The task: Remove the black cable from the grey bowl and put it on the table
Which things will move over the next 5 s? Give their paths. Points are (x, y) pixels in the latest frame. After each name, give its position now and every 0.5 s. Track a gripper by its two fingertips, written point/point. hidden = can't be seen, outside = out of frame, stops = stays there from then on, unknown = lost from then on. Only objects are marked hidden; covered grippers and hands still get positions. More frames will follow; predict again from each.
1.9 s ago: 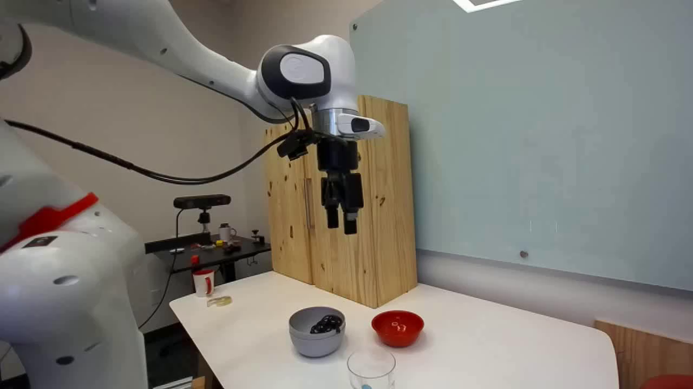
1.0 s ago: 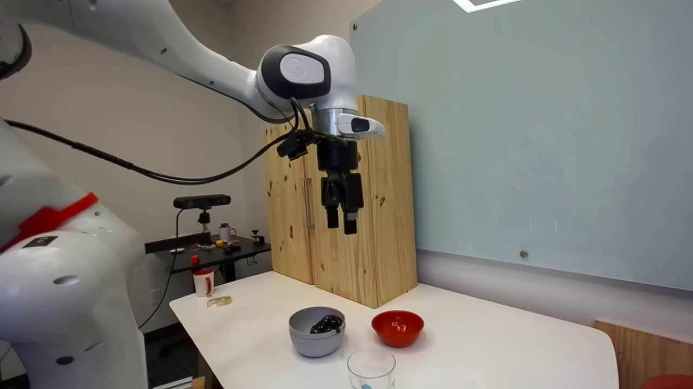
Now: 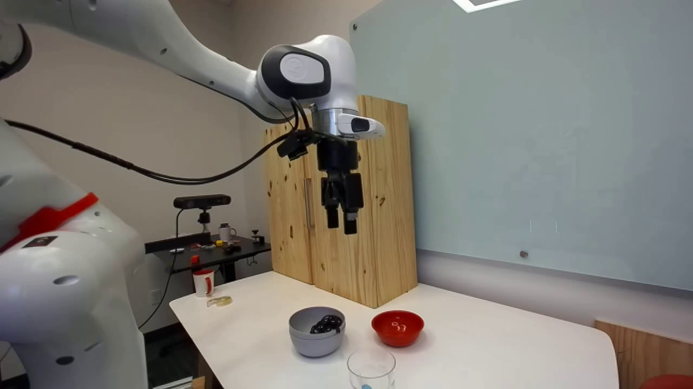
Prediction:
gripper: (353, 233)/(336, 228) (353, 233)/(336, 228) (368, 237)/(349, 231) (376, 252)/(350, 243) (375, 254)/(344, 247) (373, 259)/(340, 254) (370, 261)/(338, 258) (371, 275)/(339, 270) (364, 288)/(334, 282) stops

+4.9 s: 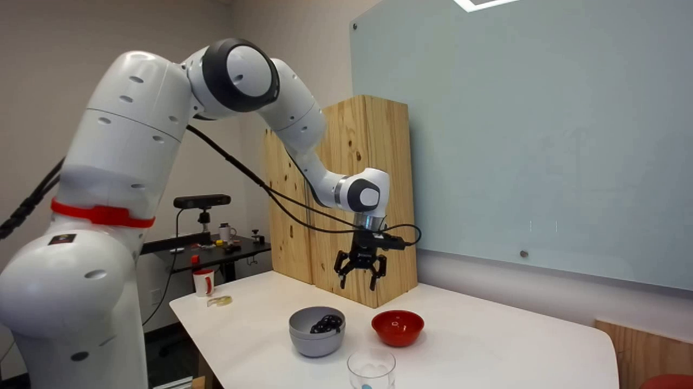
gripper: (372, 289)/(344, 288) (349, 285)/(325, 280) (333, 289)/(310, 280) (322, 305)/(296, 295) (330, 307)/(304, 303) (355, 295)/(329, 298) (354, 303)/(327, 304) (357, 300)/(330, 302) (358, 294)/(333, 302) (347, 298)/(322, 302) (343, 296)/(320, 302)

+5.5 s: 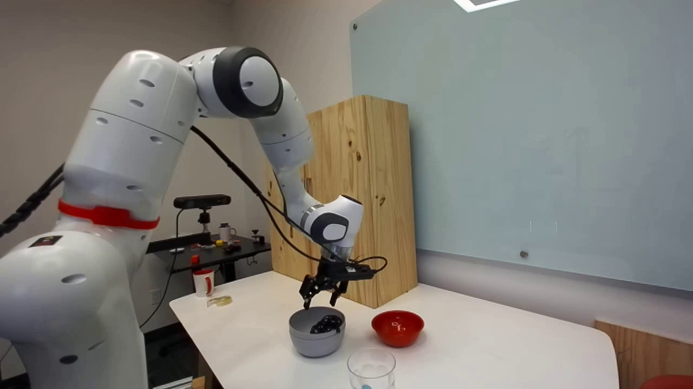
black bundled cable: (326, 326) (326, 326) (326, 326) (326, 326) (323, 327) (319, 328) (323, 322) (328, 315) (342, 297) (363, 285) (375, 285)
gripper: (332, 304)/(308, 308) (336, 313)/(312, 317) (344, 312)/(322, 320) (344, 309)/(323, 320) (337, 317)/(326, 323) (330, 322)/(327, 324) (333, 319)/(330, 321) (339, 309)/(336, 311) (353, 289)/(350, 291) (368, 278)/(364, 279) (395, 269)/(391, 271)

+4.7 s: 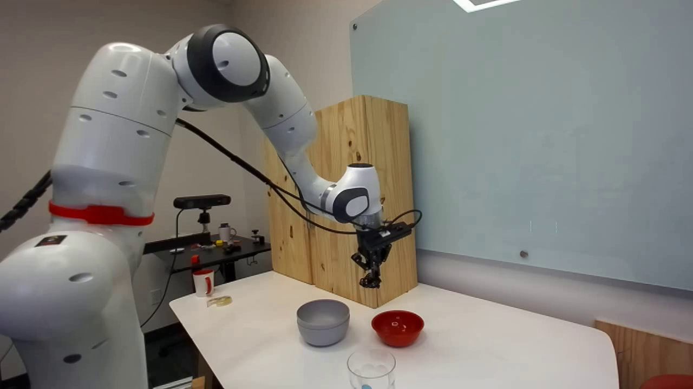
black bundled cable: (370, 282) (378, 286) (386, 290) (373, 299) (361, 309) (358, 322) (354, 336) (352, 349) (354, 361) (356, 369) (357, 371)
gripper: (377, 274)/(373, 276) (397, 271)/(393, 273) (383, 279)/(378, 281) (362, 288)/(357, 290) (355, 296)/(350, 298) (341, 311)/(335, 312) (344, 323)/(338, 324) (349, 338)/(343, 338) (350, 351)/(344, 351) (350, 360)/(342, 361) (360, 355)/(332, 357)

